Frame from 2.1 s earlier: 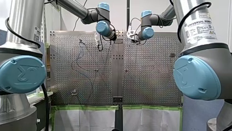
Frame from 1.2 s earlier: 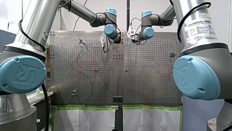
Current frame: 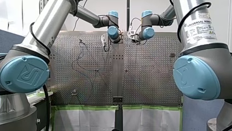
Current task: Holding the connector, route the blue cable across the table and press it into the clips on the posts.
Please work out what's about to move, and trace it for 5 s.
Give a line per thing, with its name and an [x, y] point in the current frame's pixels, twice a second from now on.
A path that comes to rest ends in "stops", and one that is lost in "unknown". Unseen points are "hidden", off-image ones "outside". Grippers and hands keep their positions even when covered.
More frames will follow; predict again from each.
robot's left gripper: [118, 39] [118, 39] [120, 45] [118, 50] [118, 56] [118, 71] [122, 71] [123, 72] [123, 71] [123, 73] [120, 69]
robot's right gripper: [133, 40] [133, 40] [133, 41] [134, 47] [134, 53] [134, 65] [135, 66] [138, 67] [140, 70] [141, 70] [144, 68]

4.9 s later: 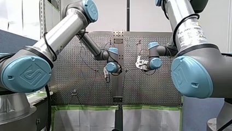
robot's left gripper: [121, 69] [120, 70] [121, 71] [123, 68] [129, 64] [136, 72] [140, 75] [141, 68] [139, 68] [137, 72] [136, 71]
robot's right gripper: [143, 69] [147, 68] [147, 67] [147, 68] [150, 65] [153, 65] stops

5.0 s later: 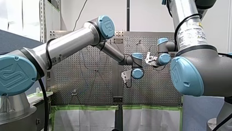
robot's left gripper: [136, 71] [136, 71] [135, 71] [135, 71] [135, 70] [134, 62] [134, 55] [135, 51] [135, 48] [132, 46] [131, 46]
robot's right gripper: [154, 65] [154, 65] [154, 65] [154, 65] [154, 65] [153, 52] [153, 40] [152, 39] [150, 38] [151, 38] [152, 38]

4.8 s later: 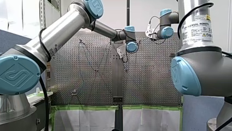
robot's left gripper: [131, 46] [133, 47] [133, 49] [133, 50] [133, 43] [126, 35] [124, 36] [125, 55] [122, 61] [118, 72] [113, 82]

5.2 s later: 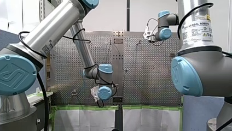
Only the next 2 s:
robot's left gripper: [111, 83] [107, 82] stops

